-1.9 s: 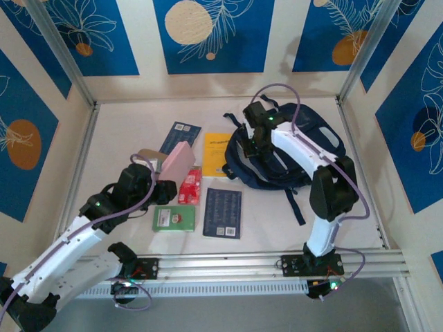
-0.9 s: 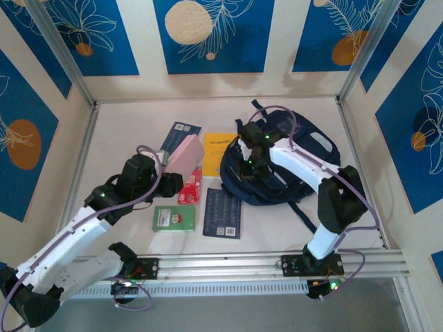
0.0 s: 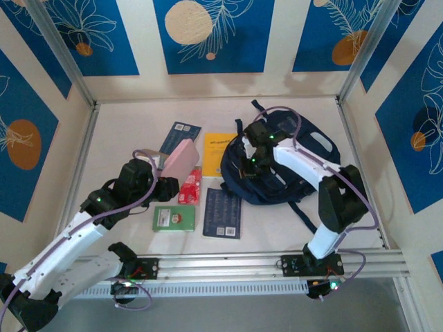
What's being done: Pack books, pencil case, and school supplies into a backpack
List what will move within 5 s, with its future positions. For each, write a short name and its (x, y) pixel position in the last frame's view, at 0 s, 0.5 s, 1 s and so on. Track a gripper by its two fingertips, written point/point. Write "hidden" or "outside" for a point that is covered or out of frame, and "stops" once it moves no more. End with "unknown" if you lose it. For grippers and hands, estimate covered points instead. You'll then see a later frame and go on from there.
navy blue backpack: (280, 157) (284, 153) (282, 155) (282, 156) (281, 158) (281, 159) (281, 159) (283, 158) (287, 157) (288, 154) (288, 151)
pink pencil case: (179, 163) (195, 163) (199, 158) (199, 159) (199, 161) (199, 163) (200, 164) (216, 161) (242, 155) (265, 146) (283, 138)
robot's left gripper: (171, 182)/(177, 182) (186, 179)/(192, 178) (190, 174)/(196, 173) (190, 175)/(196, 175) (189, 178)/(195, 177) (189, 179)/(195, 179) (189, 179)/(195, 179) (203, 174)/(208, 173) (235, 157)/(239, 154) (255, 163)/(260, 159) (280, 147)/(284, 143)
robot's right gripper: (250, 172)/(251, 172) (262, 160)/(262, 160) (256, 166)/(256, 166) (253, 167)/(253, 167) (250, 175)/(251, 177) (249, 177)/(251, 178) (255, 172)/(255, 172) (288, 139)/(288, 139) (294, 137)/(294, 137) (291, 133)/(291, 133) (288, 128)/(288, 129)

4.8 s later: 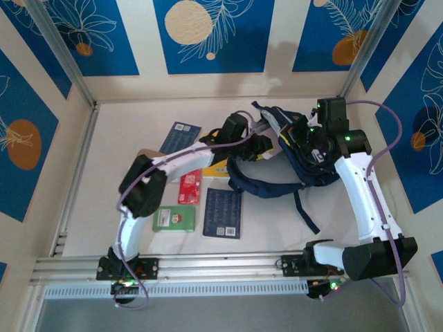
navy blue backpack: (287, 152) (288, 150) (292, 150) (303, 153) (308, 155) stops
pink pencil case: (278, 139) (289, 138) (297, 142) hidden hidden hidden hidden hidden hidden hidden hidden
small green book: (174, 219) (174, 219) (174, 219) (174, 219) (174, 219) (174, 219) (174, 219) (175, 219) (178, 219) (189, 207) (200, 192)
robot's left gripper: (272, 151)/(276, 147) (290, 139)/(299, 128) (269, 155)/(283, 145) (237, 150)/(253, 148) (169, 184)/(191, 181) (147, 210)/(165, 202) (154, 217)/(168, 208) (160, 220)/(171, 213) (162, 221)/(171, 213) (165, 225)/(178, 215) (175, 191)/(185, 177)
robot's right gripper: (289, 130)/(289, 131) (284, 125)/(284, 125) (300, 129)/(300, 130) (306, 137)/(306, 138) (279, 166)/(288, 172) (217, 192)/(228, 191) (188, 202)/(200, 202) (187, 209)/(200, 209) (185, 210)/(193, 212) (187, 206)/(191, 207) (210, 178)/(213, 175)

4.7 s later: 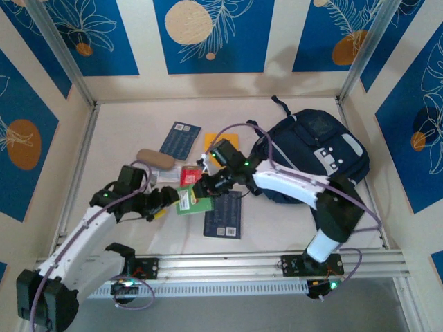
navy blue backpack: (308, 156) (308, 156) (308, 156) (308, 156) (308, 156) (308, 156) (308, 156) (308, 156) (307, 156) (302, 156) (289, 158)
small green book: (194, 199) (204, 188) (212, 180) (214, 181) (214, 181) (197, 177) (187, 182) (187, 187) (187, 189) (192, 183) (205, 163)
robot's left gripper: (166, 210)/(179, 199) (188, 186)/(194, 170) (207, 191)/(214, 175) (208, 181)/(211, 171) (211, 175)/(211, 173) (185, 169)/(186, 167) (173, 174)/(174, 172) (175, 179)/(176, 177) (174, 180)/(176, 178) (175, 179)/(176, 177) (193, 156)/(194, 154)
robot's right gripper: (195, 191)/(198, 191) (217, 185)/(218, 180) (222, 175)/(223, 170) (226, 176)/(226, 171) (227, 180)/(228, 174) (234, 192)/(244, 170) (257, 160)/(274, 154) (274, 165)/(285, 165) (271, 171)/(273, 171) (280, 150)/(281, 150) (284, 134)/(285, 134)

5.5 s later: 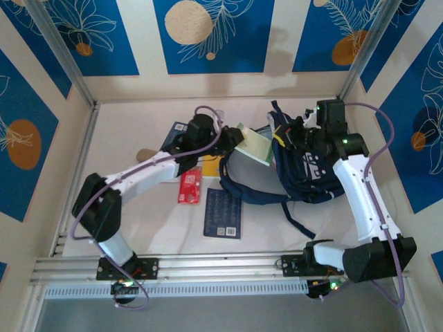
navy blue backpack: (284, 159) (284, 154) (285, 151) (285, 152) (274, 173) (261, 194) (260, 196) (287, 187) (279, 175) (258, 170) (292, 181)
robot's left gripper: (244, 137)/(246, 135) (268, 147)/(270, 146) (294, 153)/(299, 148) (289, 167)/(301, 157) (255, 168)/(272, 162) (208, 168)/(231, 166) (204, 174)/(224, 172) (233, 168)/(250, 162) (195, 164)/(214, 158) (173, 172)/(194, 165) (167, 179)/(189, 172)
robot's right gripper: (281, 130)/(281, 131) (280, 122)/(280, 122) (274, 113)/(274, 114) (281, 116)/(281, 116) (283, 127)/(284, 127) (275, 142)/(275, 142) (276, 144)/(276, 144) (292, 126)/(292, 126) (278, 103)/(278, 103) (269, 125)/(270, 125) (298, 128)/(298, 128)

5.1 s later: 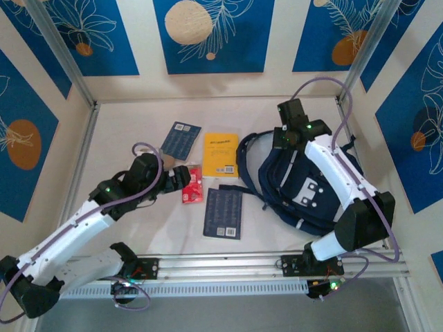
navy blue backpack: (299, 183) (301, 187) (298, 189) (297, 190) (296, 190) (294, 190) (286, 190) (286, 189) (289, 184) stops
brown glasses case: (156, 159) (156, 159) (156, 159) (156, 159) (155, 158) (161, 153) (195, 168) (233, 172) hidden hidden hidden
dark blue book: (223, 214) (223, 214) (223, 214) (222, 215) (221, 216) (220, 217) (217, 221) stops
robot's left gripper: (161, 179)/(185, 171) (143, 167)/(163, 150) (146, 161)/(161, 144) (149, 164)/(162, 147) (150, 163)/(157, 153) (150, 153)/(157, 141) (194, 164)/(205, 157) (243, 168)/(255, 164) (281, 178)/(291, 174) (300, 180)/(315, 171) (285, 183)/(301, 174)
robot's right gripper: (293, 136)/(293, 136) (279, 147)/(279, 147) (280, 151)/(280, 151) (281, 152)/(281, 152) (283, 151)/(283, 151) (278, 147)/(278, 147) (275, 149)/(275, 149) (285, 149)/(285, 149) (283, 137)/(283, 138) (279, 122)/(280, 123) (284, 124)/(284, 124)

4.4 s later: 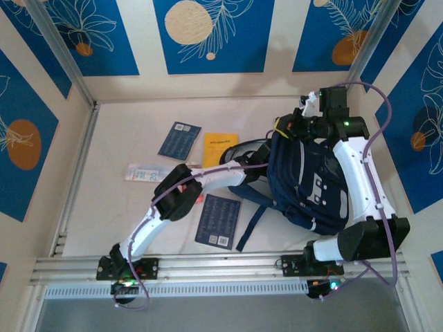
navy blue backpack: (289, 181) (289, 181) (289, 183) (289, 188) (295, 188) (293, 182) (288, 166) (286, 158) stops
robot's left gripper: (299, 180)/(310, 174) (293, 183)/(309, 174) (250, 162)/(267, 153) (199, 166)/(221, 158) (178, 185)/(202, 178) (173, 184)/(197, 178) (168, 189)/(192, 183) (177, 206)/(199, 202) (195, 216)/(209, 213) (196, 218)/(206, 216) (200, 218)/(207, 217)
robot's right gripper: (281, 124)/(281, 124) (281, 123)/(282, 123) (284, 133)/(284, 133) (278, 147)/(278, 147) (255, 156)/(271, 153) (328, 205)/(329, 206) (332, 185)/(332, 185) (276, 166)/(282, 168) (241, 220)/(247, 222) (235, 219)/(242, 222) (232, 217)/(239, 220)

